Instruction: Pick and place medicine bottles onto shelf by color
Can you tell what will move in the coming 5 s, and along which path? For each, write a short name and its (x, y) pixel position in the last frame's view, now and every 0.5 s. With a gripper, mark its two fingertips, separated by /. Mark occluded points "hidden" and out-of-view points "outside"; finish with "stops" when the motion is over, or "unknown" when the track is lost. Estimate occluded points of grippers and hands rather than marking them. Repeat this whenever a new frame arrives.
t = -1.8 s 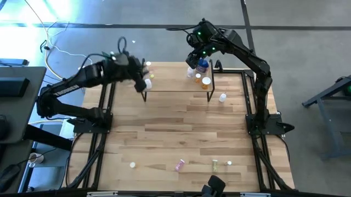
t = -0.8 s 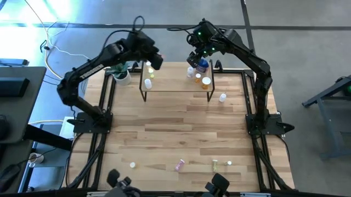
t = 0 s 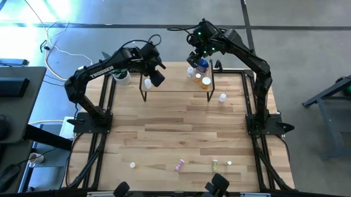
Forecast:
robot's left gripper: (157, 74)/(159, 77) (157, 78)/(159, 81) (158, 77)/(161, 81) (160, 69)/(164, 74) (155, 69)/(159, 74) (158, 82)/(161, 87) (159, 84)/(161, 89) (151, 92)/(153, 97) (148, 97)/(149, 103) stops
robot's right gripper: (190, 58)/(195, 52) (190, 58)/(195, 52) (190, 58)/(195, 52) (192, 60)/(197, 54) (200, 60)/(204, 54) (212, 68)/(217, 62) (227, 72)/(234, 69) (231, 79)/(239, 79) (227, 84)/(234, 86) (222, 91)/(229, 94) (222, 91)/(229, 93)

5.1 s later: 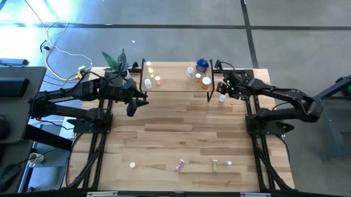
white medicine bottle: (223, 97) (223, 97) (223, 97) hidden hidden hidden hidden hidden (196, 92) (195, 80) (193, 67)
robot's left gripper: (148, 97)/(149, 103) (148, 97)/(149, 103) (148, 97)/(149, 103) (148, 97)/(149, 103) (148, 96)/(149, 103) (148, 97)/(149, 103) (148, 96)/(149, 102) (147, 92)/(149, 98) (147, 90)/(148, 95) (146, 88)/(148, 94) (145, 84)/(147, 90)
robot's right gripper: (221, 92)/(228, 95) (220, 95)/(227, 97) (222, 97)/(225, 98) (223, 105)/(227, 105) (223, 103)/(227, 103) (216, 101)/(221, 102) (203, 94)/(207, 94) (205, 89)/(209, 89) (197, 91)/(200, 91) (189, 76)/(192, 75) (193, 62)/(196, 60)

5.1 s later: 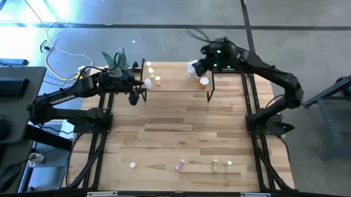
white medicine bottle: (193, 64) hidden hidden hidden hidden hidden (189, 81) stops
robot's left gripper: (144, 84)/(147, 89) (142, 83)/(145, 88) (142, 83)/(145, 88) (142, 83)/(145, 88) (141, 85)/(144, 90) (140, 90)/(143, 95) (139, 111)/(140, 118) (133, 132)/(133, 141) (132, 148)/(131, 157) (133, 157)/(132, 166) (134, 160)/(133, 169)
robot's right gripper: (192, 65)/(196, 63) (190, 78)/(193, 75) (188, 82)/(191, 79) (188, 83)/(191, 80) (187, 83)/(191, 78) (184, 77)/(188, 72) (182, 63)/(187, 59) (181, 67)/(186, 63) (180, 69)/(185, 65) (181, 69)/(187, 66) (183, 70)/(189, 66)

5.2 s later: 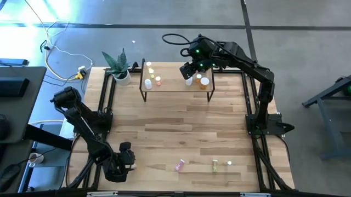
small orange bottle with white cap: (133, 165) (133, 165) (134, 163) (140, 150) (147, 114) (143, 72) (147, 53) (157, 55) hidden hidden hidden
robot's left gripper: (135, 160)/(134, 169) (135, 162)/(134, 168) (135, 163)/(135, 167) (144, 151)/(143, 155) (151, 113)/(151, 117) (142, 67)/(145, 71) (145, 48)/(148, 51) (161, 57)/(163, 60) (164, 65)/(167, 68) (160, 62)/(162, 65) (160, 66)/(163, 69)
robot's right gripper: (183, 70)/(189, 67) (184, 70)/(190, 67) (186, 72)/(192, 68) (186, 72)/(192, 68) (186, 72)/(192, 68) (186, 72)/(191, 68) (188, 69)/(193, 64) (193, 61)/(198, 57) stops

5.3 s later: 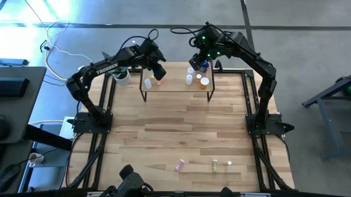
robot's left gripper: (161, 67)/(163, 70) (160, 68)/(162, 71) (160, 67)/(163, 71) (160, 65)/(163, 69) (155, 59)/(158, 64) (151, 76)/(155, 81) (153, 92)/(156, 97) (154, 100)/(155, 106) (154, 108)/(155, 115) (154, 106)/(155, 112) (154, 106)/(155, 112)
robot's right gripper: (193, 60)/(198, 56) (193, 60)/(198, 56) (193, 60)/(198, 56) (194, 60)/(199, 55) (201, 59)/(205, 54) (206, 67)/(210, 61) (202, 70)/(208, 65) (199, 81)/(204, 76) (202, 106)/(207, 101) (215, 126)/(221, 121) (230, 144)/(234, 138)

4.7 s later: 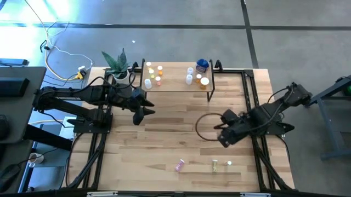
small pale yellow bottle with white cap: (228, 163) (228, 163) (228, 163) (228, 163) (228, 163) (228, 163) (228, 163) (224, 165) (207, 156) (190, 138) (183, 123)
robot's left gripper: (154, 106)/(155, 112) (154, 103)/(156, 108) (154, 102)/(156, 107) (153, 102)/(156, 107) (154, 102)/(156, 107) (153, 102)/(156, 107) (153, 102)/(156, 107) (154, 102)/(156, 107) (154, 109)/(155, 115) (155, 116)/(154, 122) (161, 120)/(160, 127)
robot's right gripper: (221, 134)/(226, 129) (233, 149)/(235, 142) (232, 163)/(232, 156) (231, 164)/(231, 157) (229, 167)/(229, 160) (225, 168)/(226, 161) (224, 166)/(225, 162) (221, 170)/(221, 168) (203, 163)/(203, 161) (184, 141)/(184, 139) (176, 125)/(177, 123)

